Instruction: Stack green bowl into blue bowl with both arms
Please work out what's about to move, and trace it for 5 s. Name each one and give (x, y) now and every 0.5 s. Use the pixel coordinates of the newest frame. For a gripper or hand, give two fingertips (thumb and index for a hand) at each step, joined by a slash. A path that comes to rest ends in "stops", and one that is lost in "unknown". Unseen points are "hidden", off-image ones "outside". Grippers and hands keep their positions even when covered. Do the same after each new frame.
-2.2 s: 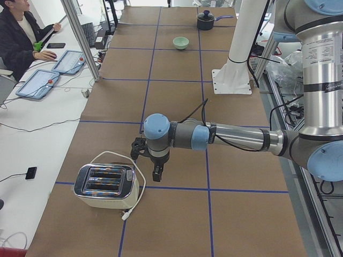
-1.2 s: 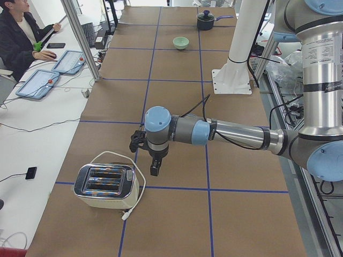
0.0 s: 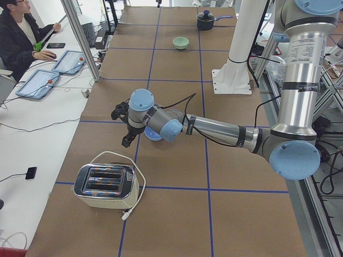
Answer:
blue bowl: (155, 132) (155, 132) (155, 131) (156, 121) (157, 110) (161, 93) (166, 81) (168, 79) (170, 76) stops
hand on the left: (49, 53)/(56, 55) (47, 48)/(54, 51) (46, 44)/(52, 47) outside outside (51, 15)/(53, 13) (47, 14)/(49, 12) (40, 12)/(41, 11) (32, 11)/(33, 9) (30, 10)/(30, 8) (30, 10)/(29, 8)
hand on the right: (58, 24)/(61, 26) (58, 24)/(61, 26) (59, 23)/(61, 26) (68, 22)/(71, 25) (77, 21)/(81, 24) (67, 22)/(71, 25) (57, 24)/(61, 26) stops
robot's left gripper: (128, 145)/(139, 132) (140, 141)/(147, 129) (146, 143)/(152, 132) (150, 139)/(151, 138) (154, 120)/(154, 119) (158, 95)/(158, 95) (165, 81)/(166, 81) (167, 81)/(167, 80) (168, 82)/(168, 81) (165, 80)/(168, 73) (154, 84)/(160, 75)
robot's right gripper: (158, 8)/(157, 3) (157, 14)/(156, 8) (157, 14)/(156, 9) (158, 14)/(157, 9) (158, 14)/(157, 9) (158, 14)/(157, 9) (158, 14)/(157, 9) (158, 14)/(157, 9) (158, 14)/(157, 9) (158, 14)/(157, 9) (160, 17)/(159, 13)

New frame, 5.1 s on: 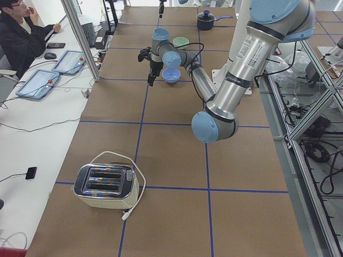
green bowl: (181, 43) (181, 43) (181, 43) (181, 43) (181, 43) (178, 42) (175, 40) (173, 41) (169, 51) (166, 61) (169, 66)
hand on the left: (29, 10)/(28, 8) (29, 11)/(27, 5) (30, 11)/(30, 6) (34, 13)/(35, 9) (37, 14)/(40, 12) (32, 15)/(35, 11) (25, 17)/(28, 10) (20, 18)/(22, 10) (21, 18)/(22, 11) (22, 18)/(21, 11) (24, 19)/(21, 12)
robot's left gripper: (151, 86)/(157, 77) (131, 109)/(141, 99) (131, 156)/(141, 140) (141, 183)/(148, 163) (143, 185)/(150, 165) (143, 185)/(150, 166) (147, 189)/(154, 169) (150, 190)/(154, 169) stops
robot's right gripper: (160, 19)/(160, 15) (167, 28)/(167, 24) (173, 30)/(173, 26) (175, 34)/(175, 29) (179, 38)/(178, 34) (180, 40)/(180, 38) (180, 39)/(180, 39) (171, 35)/(171, 35) (164, 39)/(164, 39) (169, 57)/(169, 57) (174, 64)/(174, 64)

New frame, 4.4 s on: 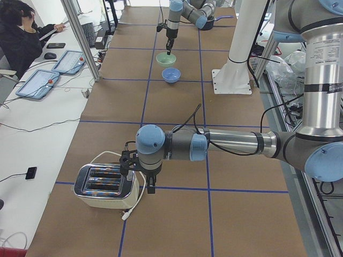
green bowl: (166, 59) (168, 65) (171, 70) (172, 72) stops
hand on the left: (22, 18)/(21, 11) (23, 19)/(21, 12) (25, 20)/(21, 12) (25, 19)/(21, 11) (25, 18)/(23, 8) (25, 16)/(22, 6) (25, 13)/(21, 5) (25, 13)/(22, 6) (25, 15)/(26, 11) (25, 18)/(29, 16) (27, 20)/(32, 20)
robot's right gripper: (168, 54)/(168, 54) (173, 63)/(173, 63) (174, 67)/(174, 67) (173, 68)/(174, 67) (173, 68)/(174, 67) (165, 61)/(168, 56) (152, 39)/(154, 34) (156, 22)/(156, 17) (168, 12)/(168, 6) (175, 9)/(176, 4) (176, 9)/(177, 4)

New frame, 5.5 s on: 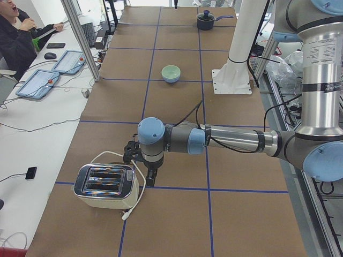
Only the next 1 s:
reacher stick with green handle: (49, 33) (45, 30) (40, 28)
hand on the left: (29, 21)/(35, 24) (31, 32)/(36, 33) (33, 42)/(38, 43)
hand on the right: (60, 24)/(64, 25) (52, 19)/(56, 19) (44, 14)/(47, 12)

